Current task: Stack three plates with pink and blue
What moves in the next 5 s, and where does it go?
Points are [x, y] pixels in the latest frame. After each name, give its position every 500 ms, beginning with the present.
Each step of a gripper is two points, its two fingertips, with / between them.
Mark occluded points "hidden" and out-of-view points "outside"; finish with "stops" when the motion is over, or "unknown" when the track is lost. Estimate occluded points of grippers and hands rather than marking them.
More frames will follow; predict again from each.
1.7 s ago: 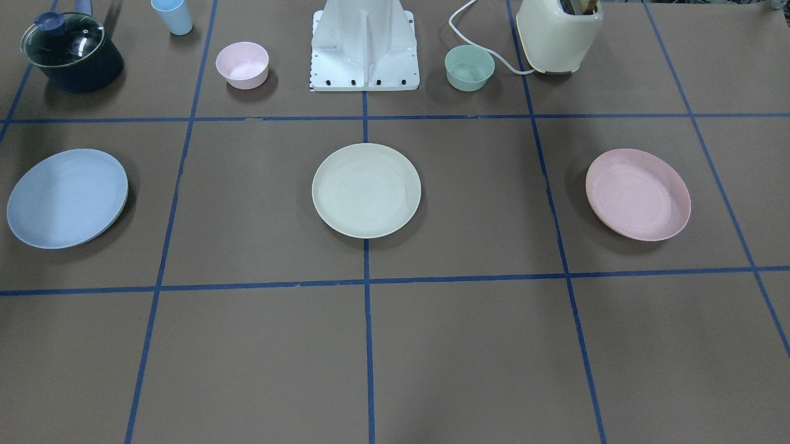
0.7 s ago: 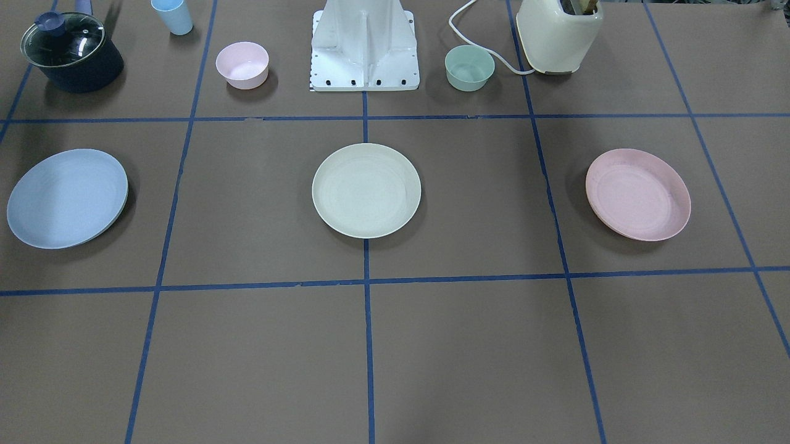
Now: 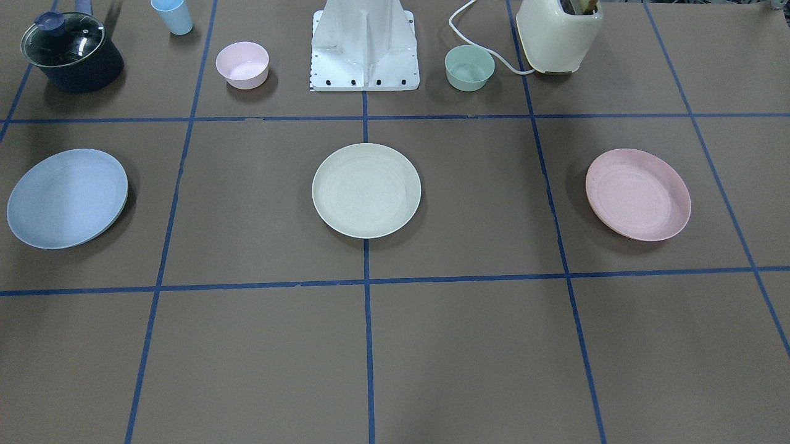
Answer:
pink plate: [638, 195] [638, 195] [638, 195] [638, 195] [638, 195] [638, 195] [638, 195] [638, 195] [626, 198] [600, 210] [548, 221]
robot's left gripper: outside outside outside/[789, 161] [771, 195]/[726, 183] [717, 199]/[677, 188] [697, 198]/[662, 188] [695, 204]/[663, 194] [689, 206]/[667, 199] [674, 203]/[670, 201] [655, 217]/[653, 216] [604, 226]/[602, 225]

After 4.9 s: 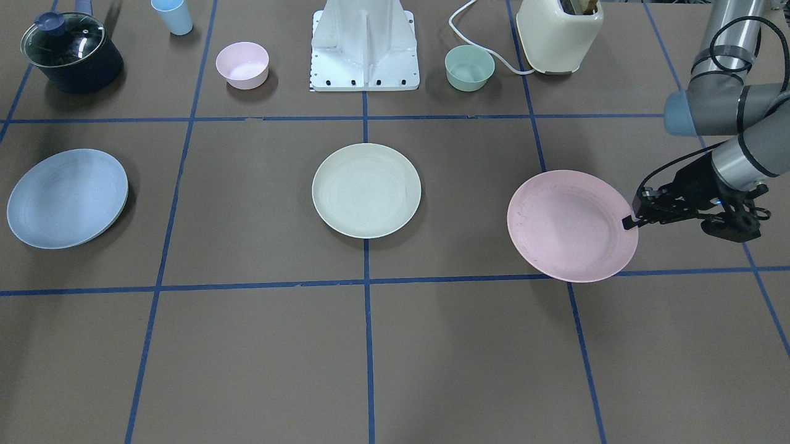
pink plate: [573, 226] [487, 209] [405, 192] [391, 184] [377, 175] [369, 174] [367, 180] [365, 187] stops
robot's left gripper: [624, 227]/[622, 226] [533, 216]/[532, 216] [458, 191]/[456, 191] [430, 178]/[428, 177] [422, 174]/[420, 173] [417, 174]/[415, 173] [417, 180]/[415, 179] [421, 181]/[404, 177] [426, 177]/[399, 170] stops
robot's right gripper: outside outside [3, 200]/outside [9, 198]/outside [12, 197]/outside [17, 196]/outside [21, 196]/outside [30, 194]/outside [36, 196]/outside [35, 204]/outside [32, 212]/[7, 217]

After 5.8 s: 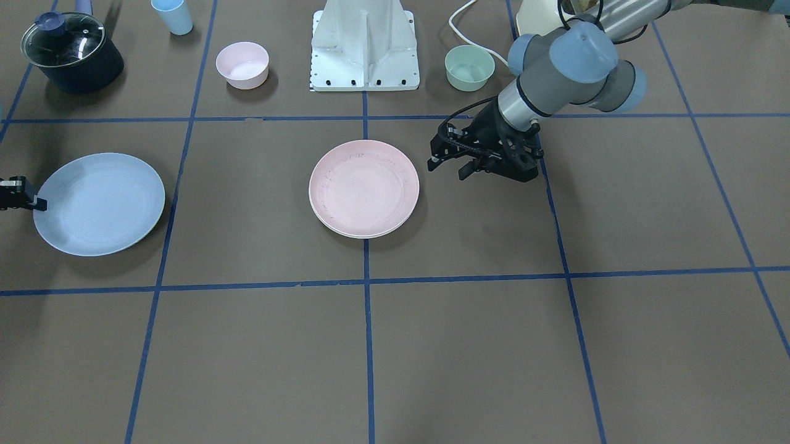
blue plate: [99, 205] [184, 208] [259, 203] [310, 190] [355, 179] [358, 179] [361, 179] [364, 179] [364, 185] stops
robot's left gripper: [459, 177]/[430, 169] [520, 192]/[491, 181] [572, 200]/[542, 188] [578, 201]/[547, 189] [577, 201]/[547, 189] [578, 201]/[547, 189] [578, 201]/[547, 189] [579, 202]/[548, 190] [580, 203]/[549, 191] [618, 207]/[586, 194] [715, 214]/[676, 201]
robot's right gripper: [44, 209]/[42, 209] [125, 206]/[123, 206] [251, 196]/[250, 196] [295, 175]/[293, 175] [304, 170]/[302, 170] [308, 170]/[307, 170] [314, 169]/[312, 169] [315, 169]/[312, 169] [315, 174]/[289, 173] [241, 201]/[206, 198] [117, 217]/[77, 220]

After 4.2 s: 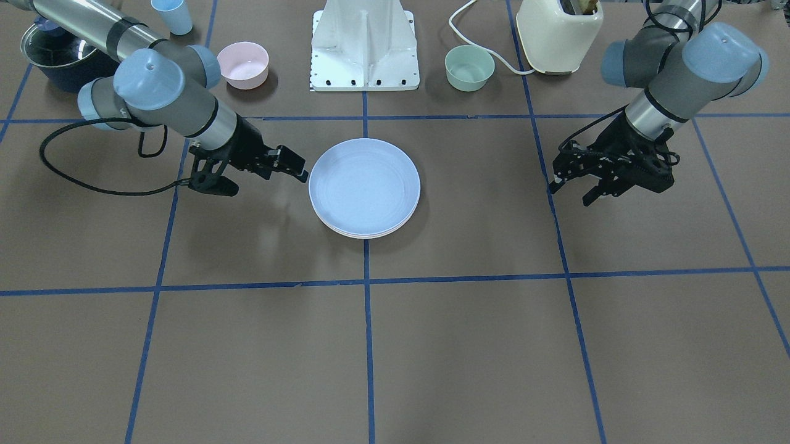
robot's left gripper: [583, 203]/[552, 192] [647, 210]/[613, 196] [749, 213]/[707, 199] outside/[763, 190] outside outside outside outside outside outside outside
robot's right gripper: [300, 182]/[269, 179] [202, 207]/[167, 206] [77, 221]/[32, 225] outside outside outside outside outside outside outside outside

